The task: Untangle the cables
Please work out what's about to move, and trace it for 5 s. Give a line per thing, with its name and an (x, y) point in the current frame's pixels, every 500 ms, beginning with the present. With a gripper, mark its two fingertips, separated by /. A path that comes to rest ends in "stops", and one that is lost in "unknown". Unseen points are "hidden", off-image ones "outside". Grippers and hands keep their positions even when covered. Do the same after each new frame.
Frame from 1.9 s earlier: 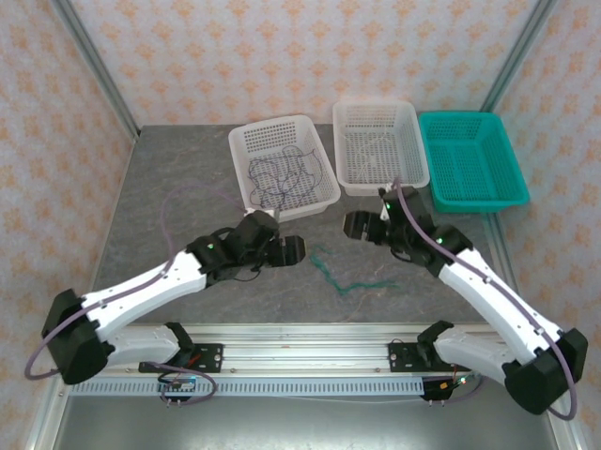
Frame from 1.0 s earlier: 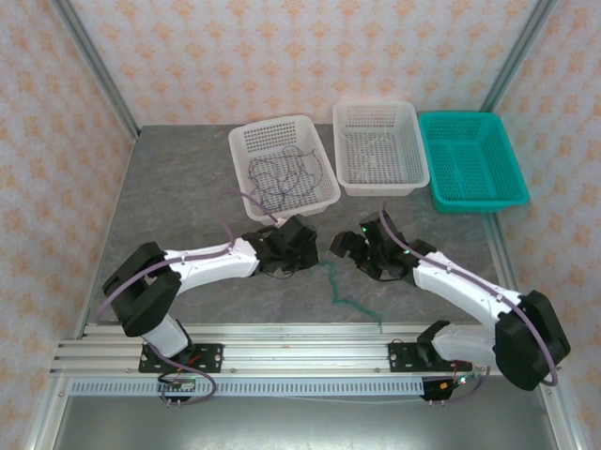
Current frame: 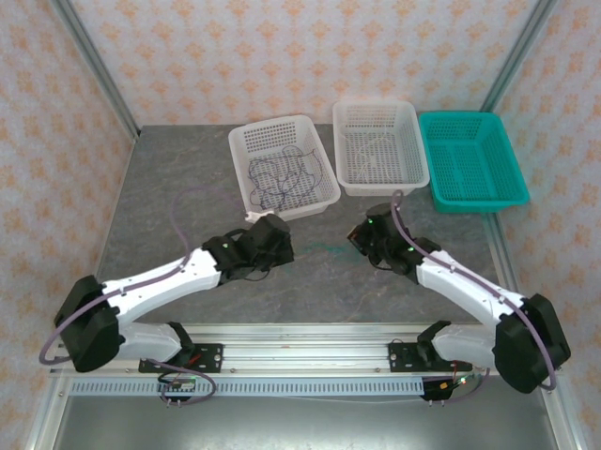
green cable: (325, 248) (305, 249) (272, 259) (265, 264) stops
green cable: (344, 252) (368, 244) (404, 247) (365, 241) (332, 231) (327, 230) (323, 228) (319, 227) (319, 229) (319, 231) (311, 231)
robot's left gripper: (288, 248)/(288, 248) (251, 250)/(251, 250) (215, 259)/(216, 259) (215, 256)/(237, 247) (294, 235)/(316, 247) (290, 219)/(316, 237) (316, 237)/(316, 237) (310, 228)/(311, 228) (317, 230)/(317, 230) (314, 226)/(314, 226) (306, 218)/(306, 218)
robot's right gripper: (354, 235)/(354, 235) (390, 232)/(390, 232) (423, 231)/(423, 231) (374, 216)/(374, 216) (331, 207)/(331, 207) (321, 217)/(321, 217) (317, 219)/(317, 219) (349, 206)/(363, 217) (324, 214)/(329, 218) (317, 215)/(322, 219) (325, 217)/(325, 218)

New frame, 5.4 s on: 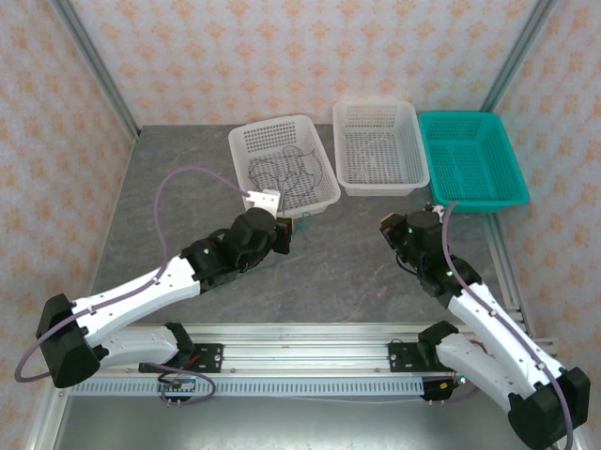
green cable: (265, 264) (265, 264) (265, 264) (265, 264) (265, 264) (265, 264) (265, 264) (265, 264) (265, 264) (279, 264) (300, 263)
green cable: (300, 231) (299, 221) (309, 220) (366, 176) (423, 157) (457, 171) stops
robot's left gripper: (288, 218)/(288, 218) (300, 221)/(300, 221) (292, 218)/(292, 218) (284, 211)/(306, 214) (264, 214)/(296, 221) (239, 220)/(273, 222) (203, 267)/(230, 244) (206, 306)/(220, 277) (215, 292)/(219, 281) (220, 273)/(220, 272) (243, 240)/(244, 240)
robot's right gripper: (387, 219)/(387, 219) (315, 215)/(326, 228) (320, 218)/(320, 218) (369, 184)/(369, 184) (444, 153)/(444, 153) (471, 143)/(467, 170) (439, 163)/(444, 186) (324, 226)/(342, 238) (295, 242)/(317, 251) (294, 238)/(318, 240) (289, 240)/(310, 227)

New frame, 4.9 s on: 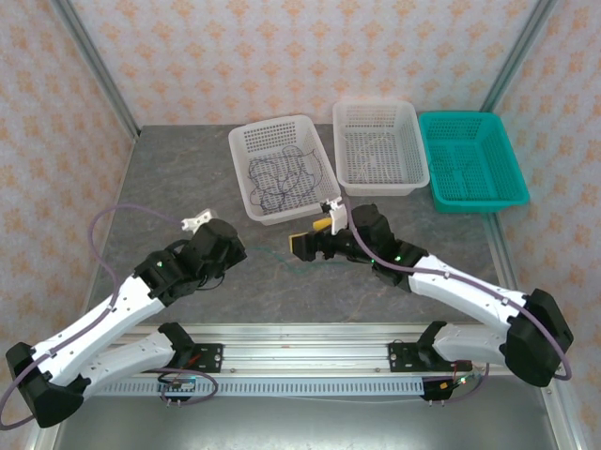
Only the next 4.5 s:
green cable: (298, 263) (315, 270) (361, 247) (443, 173) (488, 137) (476, 144) (465, 151) (458, 157) stops
robot's left gripper: (237, 244)/(237, 243) (257, 227)/(257, 227) (247, 222)/(279, 220) (248, 218)/(280, 222) (259, 224)/(291, 228) (265, 224)/(297, 229) (263, 223)/(295, 227) (203, 219)/(242, 220) (161, 233)/(199, 227) (172, 224)/(205, 219)
robot's right gripper: (291, 238)/(313, 225) (284, 247)/(285, 246) (345, 198)/(345, 198) (456, 153)/(456, 153) (482, 119)/(482, 119) (472, 128)/(472, 128) (469, 139)/(480, 151) (448, 158)/(464, 175) (418, 227)/(448, 240) (410, 209)/(441, 219)

